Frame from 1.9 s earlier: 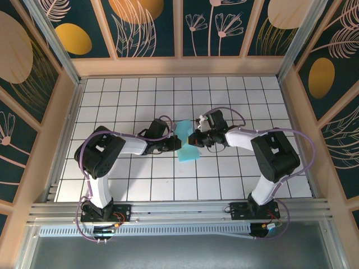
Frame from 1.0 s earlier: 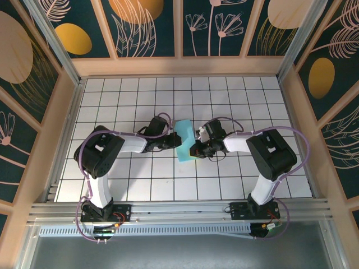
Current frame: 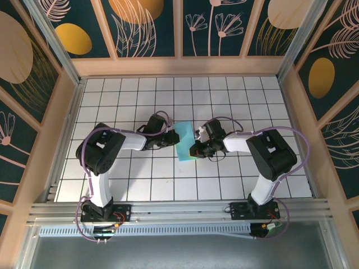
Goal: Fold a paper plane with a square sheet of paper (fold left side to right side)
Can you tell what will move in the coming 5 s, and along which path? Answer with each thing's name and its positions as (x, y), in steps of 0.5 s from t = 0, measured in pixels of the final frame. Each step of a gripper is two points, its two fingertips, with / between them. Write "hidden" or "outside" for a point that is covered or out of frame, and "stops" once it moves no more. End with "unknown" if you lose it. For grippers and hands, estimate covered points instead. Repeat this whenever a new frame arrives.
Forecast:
robot's left gripper: (178, 140)/(179, 140) (170, 126)/(170, 126) (166, 124)/(167, 124) (176, 136)/(176, 135) (177, 138)/(177, 138) stops
robot's right gripper: (190, 155)/(190, 155) (190, 155)/(190, 155) (190, 155)/(190, 155) (189, 155)/(189, 155) (188, 155)/(188, 156) (188, 141)/(192, 142) (194, 146)/(199, 149) (192, 151)/(198, 153) (191, 150)/(196, 153) (189, 146)/(193, 148) (190, 146)/(194, 149)

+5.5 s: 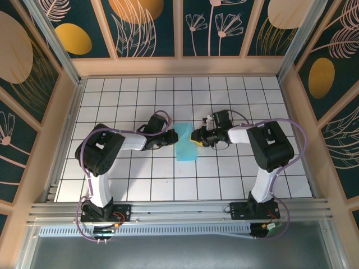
robot's left gripper: (177, 139)/(177, 139) (176, 139)/(177, 138) (172, 127)/(176, 127) (185, 148)/(194, 153) (193, 151)/(203, 158) (190, 152)/(195, 155) (192, 153)/(192, 153) (187, 150)/(187, 150) (185, 149)/(185, 149) (185, 149)/(185, 149) (182, 150)/(182, 150)
robot's right gripper: (190, 139)/(193, 142) (191, 137)/(192, 138) (192, 136)/(192, 136) (192, 136)/(192, 136) (193, 137)/(193, 137) (193, 137)/(193, 137) (193, 136)/(194, 137) (200, 127)/(204, 130) (196, 149)/(196, 149) (193, 155)/(193, 156) (194, 156)/(195, 156)

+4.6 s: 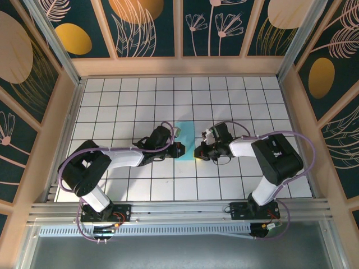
robot's left gripper: (185, 150)/(185, 150) (181, 149)/(182, 149) (179, 147)/(179, 147) stops
robot's right gripper: (194, 157)/(194, 157) (195, 156)/(195, 156) (195, 156)/(196, 156) (196, 156)/(196, 156) (196, 156)/(196, 156) (196, 156)/(196, 156) (196, 156)/(196, 156) (196, 148)/(196, 148) (186, 143)/(186, 143) (184, 145)/(184, 145) (186, 146)/(186, 146)

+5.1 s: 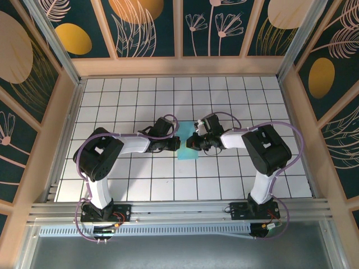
robot's left gripper: (178, 145)/(178, 145) (176, 143)/(178, 143) (177, 143)/(177, 143) (182, 153)/(182, 153) stops

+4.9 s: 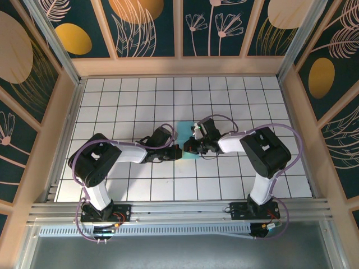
robot's left gripper: (181, 155)/(181, 155) (181, 155)/(181, 155) (181, 155)/(181, 155) (181, 155)/(181, 155) (181, 155)/(181, 155) (182, 154)/(182, 154) (189, 148)/(189, 148) (187, 152)/(187, 152) (185, 154)/(185, 154) (182, 157)/(182, 157) (180, 158)/(180, 158)
robot's right gripper: (184, 149)/(184, 149) (187, 147)/(187, 147) (194, 140)/(194, 140) (203, 133)/(203, 133) (191, 140)/(191, 140) stops

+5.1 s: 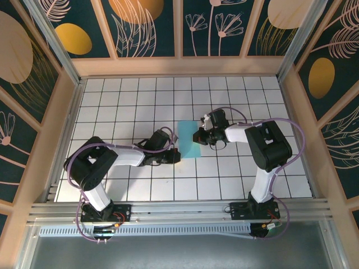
light blue folded paper: (189, 139) (190, 139) (190, 139) (190, 139) (189, 139) (188, 139) (187, 138) (188, 137) (193, 125) (198, 102) (193, 98)
robot's left gripper: (179, 158)/(180, 158) (170, 145)/(174, 144) (176, 142)/(180, 140) (180, 139)/(183, 139) (181, 140)/(181, 140) (179, 139)/(179, 139) (179, 138)/(179, 138) (176, 139)/(179, 138) (165, 126)/(175, 123) (169, 115)/(175, 117) (178, 113)/(181, 115)
robot's right gripper: (193, 141)/(193, 141) (196, 130)/(203, 132) (203, 136)/(212, 142) (203, 135)/(211, 140) (201, 136)/(206, 140) (189, 133)/(196, 137) (186, 133)/(191, 135) (189, 136)/(189, 136) (196, 117)/(196, 117) (204, 97)/(204, 97) (197, 99)/(197, 99)

